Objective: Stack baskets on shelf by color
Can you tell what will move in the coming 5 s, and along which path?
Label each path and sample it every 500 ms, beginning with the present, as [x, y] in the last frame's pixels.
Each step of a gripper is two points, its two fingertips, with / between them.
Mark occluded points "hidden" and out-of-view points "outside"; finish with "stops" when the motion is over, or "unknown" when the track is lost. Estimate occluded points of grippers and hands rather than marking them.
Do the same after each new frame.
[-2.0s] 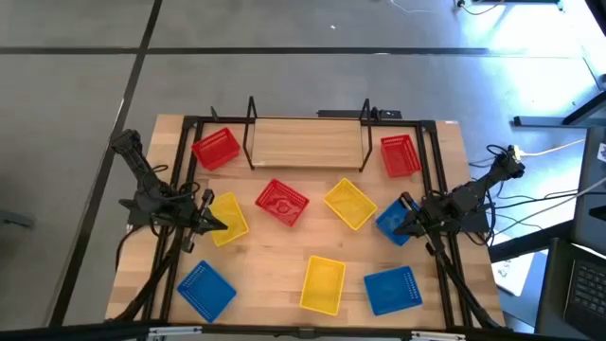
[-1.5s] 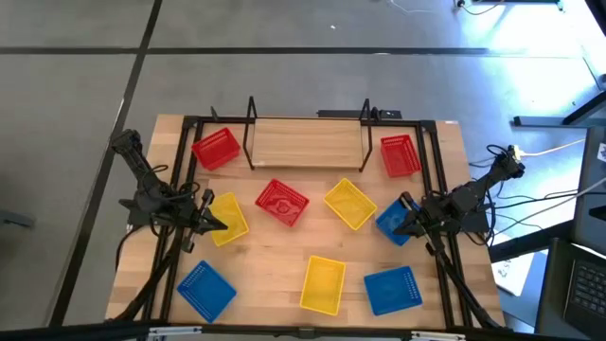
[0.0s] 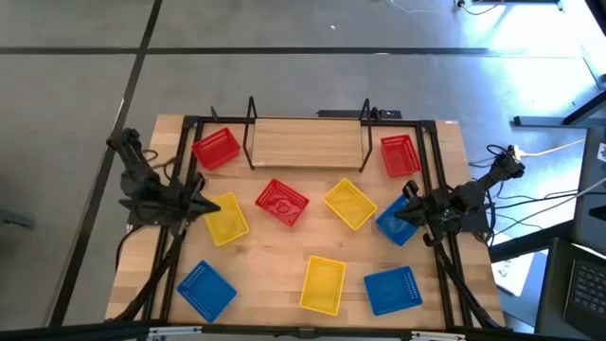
robot's left gripper: [219, 208]/[219, 208] [230, 193]/[230, 193] [254, 209]/[254, 209] [266, 217]/[266, 217] [268, 219]/[268, 219] [269, 216]/[269, 217] [273, 207]/[272, 211] [276, 215]/[275, 219] [277, 214]/[275, 218] [279, 217]/[277, 221] [285, 214]/[285, 214]

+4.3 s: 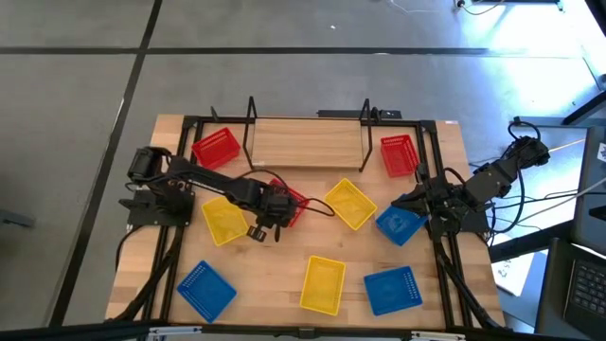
red plastic basket: [283, 203] [280, 202] [281, 189] [276, 146] [273, 134] stops
robot's left gripper: [278, 216]/[276, 220] [281, 219]/[281, 219] [294, 199]/[294, 199] [296, 144]/[296, 144] [290, 133]/[290, 133] [292, 137]/[292, 137] [293, 133]/[296, 134] [303, 136]/[305, 138] [300, 135]/[300, 136] [295, 128]/[295, 128] [310, 127]/[310, 127]
robot's right gripper: [391, 205]/[391, 204] [391, 205]/[391, 204] [389, 195]/[389, 194] [390, 178]/[390, 178] stops

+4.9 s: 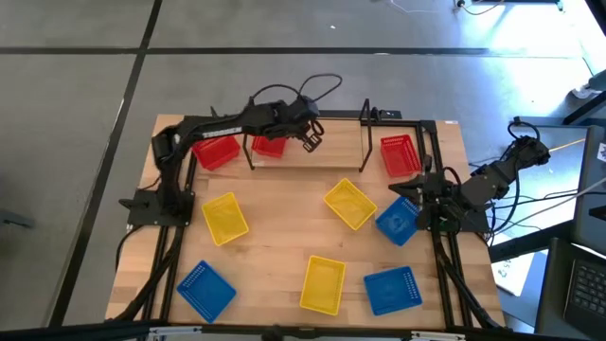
yellow plastic basket: [350, 204] [350, 204] [350, 204] [350, 204] [350, 204] [350, 204] [350, 204] [347, 206] [327, 180] [316, 152] [310, 135]
robot's left gripper: [308, 125]/[308, 125] [303, 141]/[303, 141] [284, 151]/[284, 151] [279, 157]/[279, 157] [278, 157]/[278, 157] [278, 157]/[278, 157] [278, 157]/[278, 157] [278, 157]/[278, 157] [278, 160]/[278, 160] [278, 168]/[278, 168] [280, 167]/[280, 168]
robot's right gripper: [388, 186]/[388, 185] [381, 179]/[381, 179] [389, 203]/[389, 203] [375, 205]/[379, 202] [366, 196]/[371, 191] [363, 196]/[368, 191] [356, 197]/[360, 192] [352, 198]/[352, 197] [337, 173]/[337, 173] [327, 139]/[327, 139] [320, 137]/[320, 137]

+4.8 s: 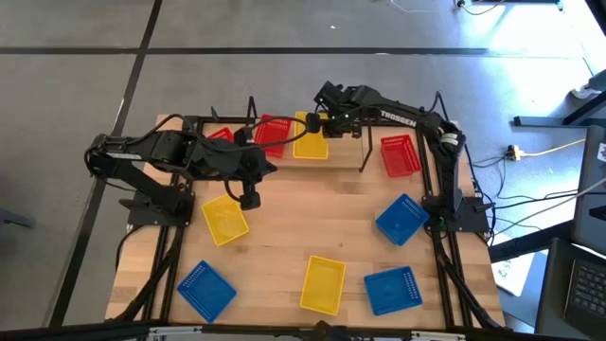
robot's left gripper: [279, 168]/[279, 168] [281, 167]/[281, 167] [281, 167]/[281, 167] [279, 162]/[279, 162] [279, 162]/[279, 162] [275, 157]/[275, 157] stops
robot's right gripper: [324, 137]/[324, 137] [323, 137]/[323, 137] [321, 133]/[323, 133] [328, 127]/[330, 127] [336, 139]/[337, 137] [373, 180]/[374, 178] [404, 215]/[404, 215] [395, 237]/[396, 232] [388, 238]/[392, 234] [385, 233]/[388, 229] [385, 233]/[388, 229]

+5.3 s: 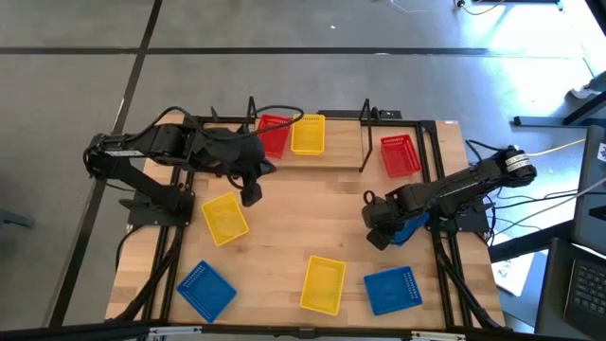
blue plastic basket: [401, 219] [401, 217] [397, 212] [392, 173] [386, 134] [350, 124] [348, 130] [346, 134] stops
robot's left gripper: [277, 170]/[277, 170] [277, 170]/[277, 170] [277, 170]/[277, 170] [277, 173]/[277, 173] [277, 170]/[277, 171] [277, 160]/[277, 160] [277, 160]/[277, 160] [277, 160]/[277, 160] [276, 161]/[276, 161] [257, 172]/[257, 173] [244, 205]/[244, 206]
robot's right gripper: [384, 234]/[388, 230] [381, 230]/[381, 229] [377, 224]/[377, 224] [380, 201]/[380, 201] [373, 162]/[373, 162] [345, 148]/[345, 148] [342, 148]/[342, 148] [338, 150]/[338, 150] [338, 152]/[338, 148] [342, 153]/[342, 148] [349, 157]/[349, 152]

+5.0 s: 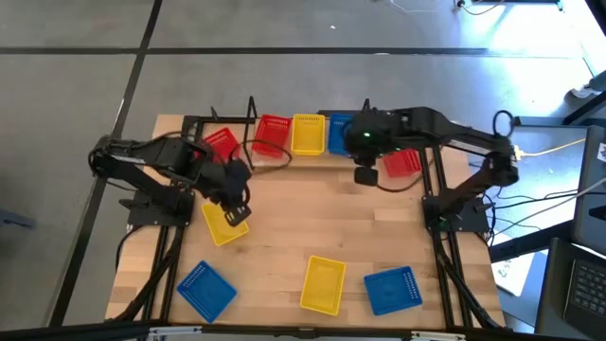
yellow plastic basket: [224, 219] [224, 219] [224, 219] [224, 219] [224, 218] [224, 214] [232, 211] [239, 208] [257, 188] [280, 158] [304, 128]
robot's left gripper: [244, 205]/[244, 206] [248, 228]/[252, 231] [247, 230]/[251, 234] [231, 234]/[234, 237] [227, 233]/[230, 237] [230, 230]/[233, 234] [236, 232]/[236, 232] [246, 231]/[246, 231] [263, 222]/[263, 222] [280, 184]/[280, 184] [306, 143]/[306, 143]
robot's right gripper: [349, 157]/[349, 152] [353, 162]/[353, 156] [358, 164]/[359, 158] [364, 161]/[364, 155] [360, 159]/[361, 153] [359, 158]/[359, 151] [357, 156]/[357, 150] [357, 156]/[357, 150] [357, 155]/[357, 148] [367, 135]/[369, 129] [373, 126]/[375, 120]

